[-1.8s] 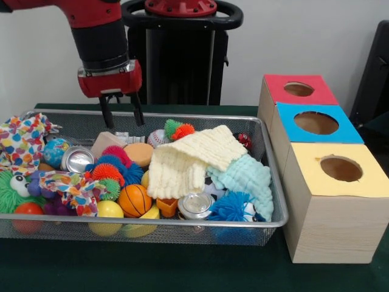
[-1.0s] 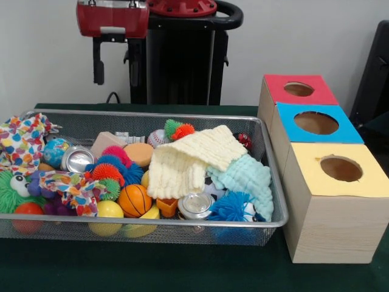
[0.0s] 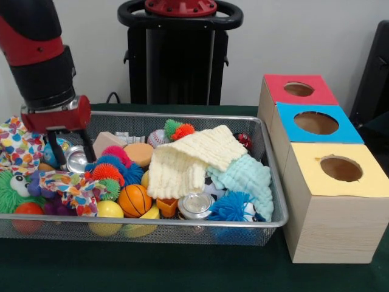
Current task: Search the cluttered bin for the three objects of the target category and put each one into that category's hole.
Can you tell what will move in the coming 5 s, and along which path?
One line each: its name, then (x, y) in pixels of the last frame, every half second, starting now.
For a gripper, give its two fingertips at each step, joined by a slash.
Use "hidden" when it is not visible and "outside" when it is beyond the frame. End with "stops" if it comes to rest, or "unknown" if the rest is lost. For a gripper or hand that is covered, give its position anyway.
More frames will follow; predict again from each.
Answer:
purple spiky toy: (64, 202) (64, 204) (65, 206) (60, 205) (64, 189) (80, 156) (91, 141) (98, 135) (113, 145) (132, 172) (129, 172)
small polka-dot cloth: (75, 190) (81, 186) (80, 182) (71, 189) (64, 195) stops
crushed silver can: (77, 161) (79, 162) (80, 162) (79, 156) (81, 147) (82, 137) (82, 144) (81, 147) (82, 146) stops
indigo toy animal: (42, 184) (45, 186) (46, 186) (44, 185) (50, 171) (62, 160) (73, 179) stops
gripper: (87, 161)/(65, 163) (86, 186)/(64, 190) (85, 191)/(63, 194) (70, 195)/(70, 195) (78, 179)/(78, 179) (87, 139)/(87, 139) (95, 126)/(95, 126) (100, 120)/(100, 120) (118, 115)/(96, 120) (114, 138)/(91, 142) (83, 152)/(61, 152)

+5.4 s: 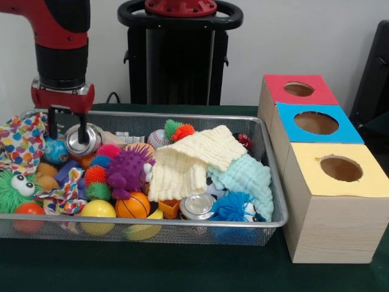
purple spiky toy: (129, 172) (129, 172) (129, 172) (129, 172) (129, 172) (129, 172) (129, 172) (129, 172) (133, 172) (141, 171) (145, 171)
large polka-dot cloth: (22, 143) (17, 144) (18, 141) (18, 141) (18, 141) (19, 141) (19, 141) (19, 141) (29, 145) (47, 152) (58, 154)
small polka-dot cloth: (64, 197) (65, 198) (65, 198) (65, 198) (65, 198) (65, 198) (65, 198) (65, 198) (69, 199) stops
crushed silver can: (83, 140) (77, 144) (70, 146) (69, 147) (69, 147) (69, 147) (70, 147) (70, 147) (82, 150) (104, 152) (119, 148)
indigo toy animal: (70, 178) (69, 179) (69, 179) (69, 179) (69, 179) (69, 179) (69, 179) (69, 179) (73, 182) (79, 187) (80, 189)
blue globe ball: (56, 150) (50, 142) hidden hidden hidden hidden hidden hidden hidden hidden hidden
gripper: (79, 142)/(57, 140) (55, 154)/(35, 150) (49, 161)/(31, 157) (48, 162)/(29, 158) (48, 162)/(29, 158) (48, 164)/(30, 160) (48, 164)/(30, 160) (47, 164)/(30, 160) (52, 164)/(45, 163) (83, 169)/(83, 169) (90, 170)/(90, 170)

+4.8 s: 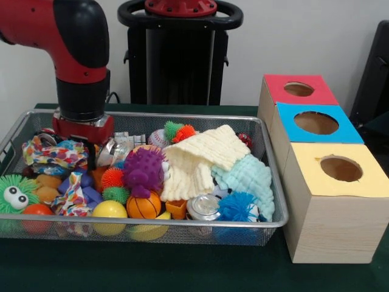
large polka-dot cloth: (56, 154) (62, 155) (66, 145) (64, 136) (63, 135) (72, 135) (92, 137) (116, 149) (119, 154) stops
crushed silver can: (114, 152) (126, 142) (94, 148) (82, 151) (80, 151) stops
gripper: (86, 168)/(86, 168) (95, 170)/(95, 170) (97, 148)/(97, 148) (95, 124)/(95, 124) (91, 121)/(91, 121) (95, 117)/(95, 117) (118, 109)/(118, 109) (145, 111)/(123, 108) (147, 113)/(125, 110) (121, 114)/(99, 110) (65, 127)/(45, 122)

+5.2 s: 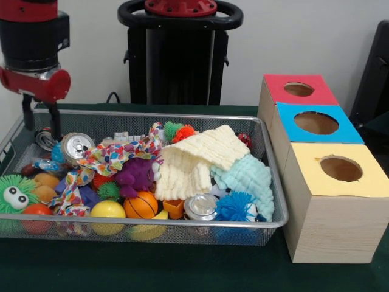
gripper: (44, 143)/(24, 137) (40, 178)/(21, 172) (51, 202)/(31, 196) (55, 211)/(35, 205) (55, 210)/(34, 204) (55, 188)/(34, 182) (47, 159)/(27, 154) (33, 160)/(14, 154) (47, 176)/(28, 171) (56, 178)/(36, 174) (70, 184)/(50, 180)

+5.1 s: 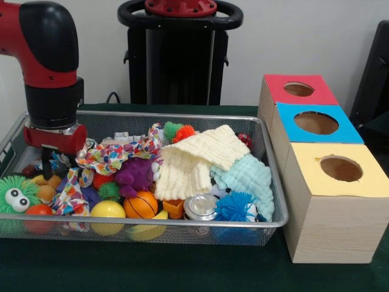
gripper: (68, 183)/(49, 180) (71, 184)/(51, 181) (73, 186)/(53, 182) (72, 185)/(52, 182) (71, 185)/(52, 181) (69, 188)/(49, 185) (68, 189)/(49, 186) (68, 189)/(49, 186) (67, 190)/(49, 187) (59, 194)/(53, 193) (59, 194)/(53, 193)

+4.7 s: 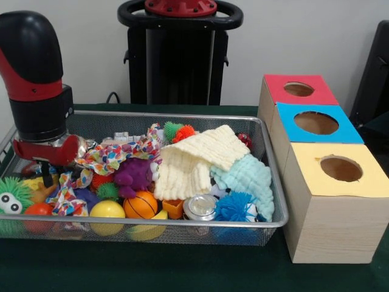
large polka-dot cloth: (117, 155) (117, 155) (116, 156) (115, 156) (120, 156) (126, 158) (129, 157) stops
gripper: (59, 194)/(53, 193) (59, 193)/(53, 192) (60, 173)/(60, 173) (59, 159)/(59, 159) (81, 169)/(81, 169) (100, 174)/(83, 173) (102, 168)/(80, 166) (97, 160)/(75, 158) (84, 157)/(62, 154) (54, 168)/(33, 164) (35, 179)/(15, 175)

